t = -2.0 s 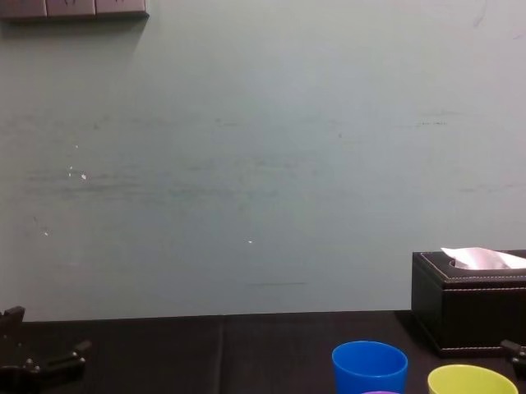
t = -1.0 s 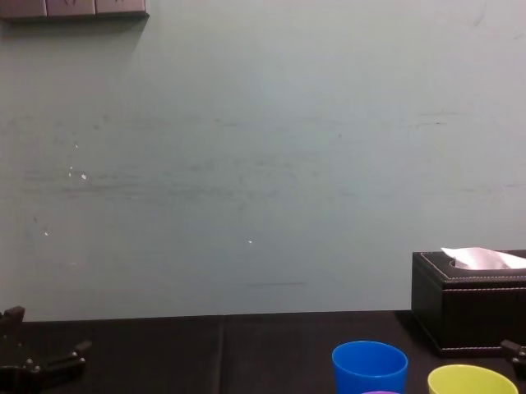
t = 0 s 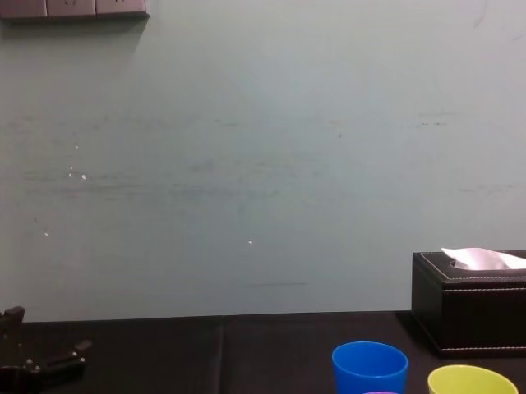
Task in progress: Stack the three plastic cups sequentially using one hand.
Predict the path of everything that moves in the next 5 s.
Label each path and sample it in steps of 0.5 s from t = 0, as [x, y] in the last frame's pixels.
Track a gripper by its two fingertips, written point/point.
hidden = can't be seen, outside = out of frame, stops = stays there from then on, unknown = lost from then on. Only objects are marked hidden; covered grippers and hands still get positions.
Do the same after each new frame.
yellow plastic cup: [470, 392] [470, 392] [470, 392] [470, 392] [470, 392] [473, 392] [472, 392] [472, 392] [473, 388] [479, 355] [473, 324]
right gripper: outside outside outside outside outside [432, 392]/[498, 387] [433, 392]/[495, 389] [433, 392]/[491, 391] [435, 386]/[489, 383] [438, 348]/[490, 337] [430, 312]/[481, 295]

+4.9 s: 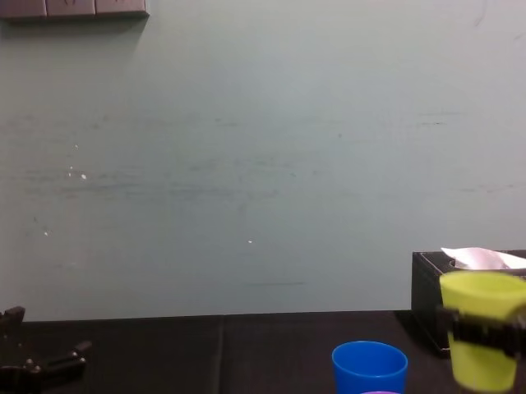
yellow plastic cup: [483, 329] [430, 301] [386, 284] [374, 312] [371, 327] [369, 335] [369, 347] [370, 364] [370, 382] stops
right gripper: [441, 318]/[491, 300] [388, 289]/[440, 273] [345, 272]/[396, 256] [333, 301]/[385, 282] [330, 319]/[381, 298] [328, 329]/[381, 306] [354, 338]/[408, 312] [398, 351]/[453, 320] [441, 364]/[499, 328] outside outside

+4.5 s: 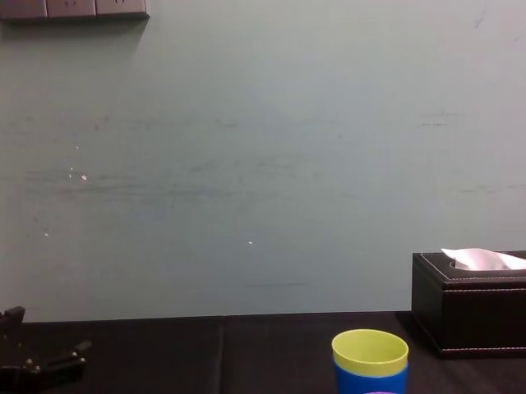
purple plastic cup: [381, 392] [381, 392] [381, 392] [381, 392] [380, 392] [377, 392] [375, 392] [387, 392] [414, 361] [418, 314] [411, 270]
right gripper: outside outside outside outside outside outside outside [352, 392]/[413, 392] [374, 361]/[436, 339] [379, 310]/[437, 284] [372, 262]/[426, 241]

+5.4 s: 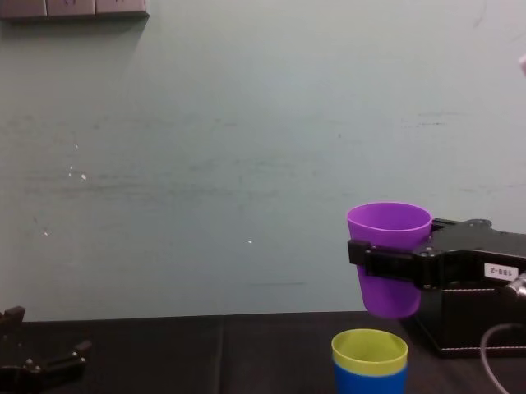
purple plastic cup: [390, 259] [379, 271] [370, 284] [369, 298] [368, 313] [367, 331] [367, 334] [369, 369] stops
right gripper: [352, 251]/[404, 232] [341, 263]/[393, 244] [333, 275]/[384, 256] [332, 289]/[383, 270] [332, 304]/[383, 284] [331, 323]/[383, 302] [331, 327]/[383, 306] [332, 321]/[387, 299] [383, 302]/[444, 282] [458, 317]/[521, 295] [461, 349]/[524, 323]

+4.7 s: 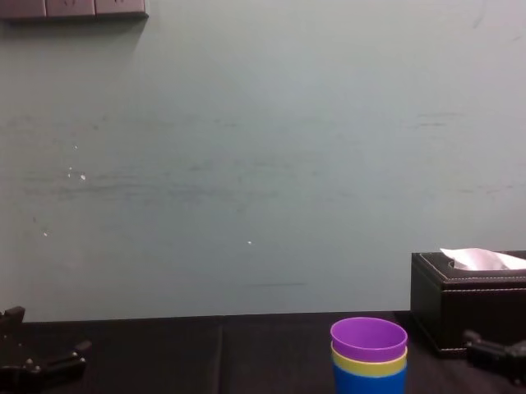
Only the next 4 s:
right gripper: [468, 341]/[524, 318] [456, 354]/[524, 327] stops

